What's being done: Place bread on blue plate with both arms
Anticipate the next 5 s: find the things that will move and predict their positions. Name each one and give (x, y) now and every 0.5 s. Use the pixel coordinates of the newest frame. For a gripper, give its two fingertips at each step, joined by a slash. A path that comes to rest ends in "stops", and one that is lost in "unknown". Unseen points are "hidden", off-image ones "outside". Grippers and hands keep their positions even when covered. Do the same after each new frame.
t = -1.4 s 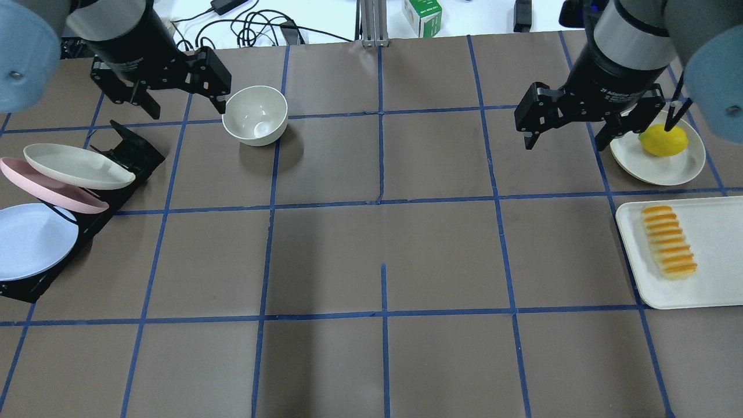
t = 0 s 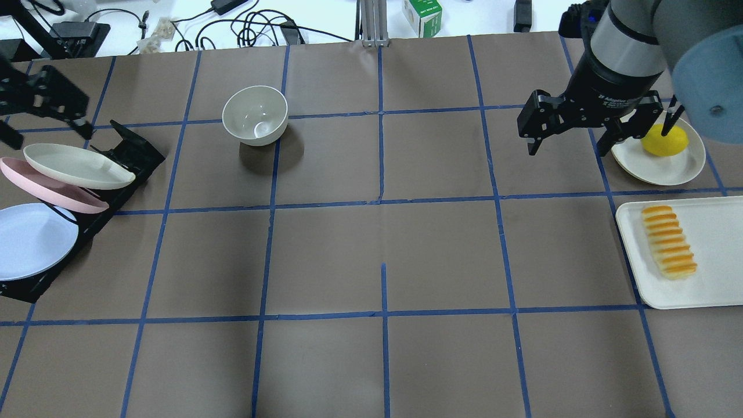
blue plate: (23, 242) (23, 242) (23, 242) (23, 242) (23, 242) (23, 242) (22, 244) (19, 245) (6, 240) (4, 240) (17, 250)
ridged yellow bread: (669, 240) (669, 240) (669, 240) (669, 240) (669, 240) (669, 240) (669, 240) (673, 238) (688, 224) (687, 198) (663, 182)
robot's left gripper: (25, 144)/(90, 134) outside outside outside outside outside outside outside outside outside outside
robot's right gripper: (533, 150)/(597, 152) (609, 154)/(670, 158) (653, 181)/(707, 185) (655, 206)/(704, 209) (650, 217)/(696, 218) (646, 226)/(691, 227) (643, 231)/(683, 233) (653, 235)/(669, 236) (678, 212)/(688, 213) (676, 180)/(683, 181) (653, 168)/(661, 169)

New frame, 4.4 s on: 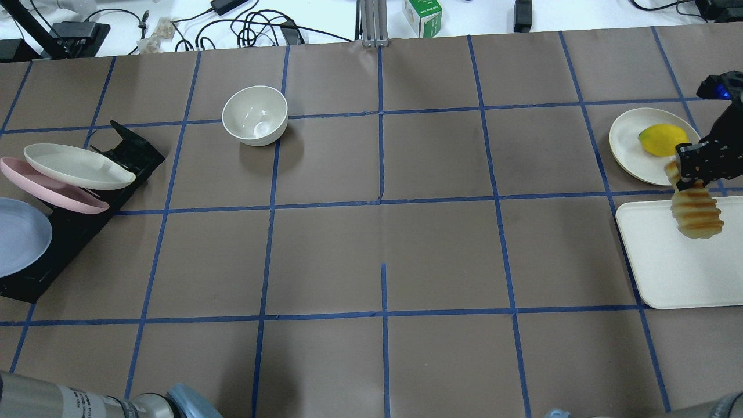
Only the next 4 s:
blue plate: (0, 237) (13, 247) (66, 240) (205, 210) (313, 201) (362, 203) (381, 207) stops
ridged yellow bread: (693, 202) (670, 186) (645, 173) (616, 169) (581, 169) (540, 172) (492, 174) (430, 185) (402, 195)
robot's left gripper: outside outside outside (163, 206)/(163, 206) (276, 209)/(276, 209) (332, 216)/(332, 216) (324, 194)/(341, 185) (233, 142)/(281, 129) (153, 129)/(215, 124)
robot's right gripper: (680, 187)/(689, 187) (660, 170)/(667, 171) (636, 162)/(644, 163) (614, 155)/(621, 156) (568, 155)/(575, 156) (525, 155)/(532, 156) (483, 157)/(490, 158) (423, 164)/(429, 165) (391, 183)/(397, 184)

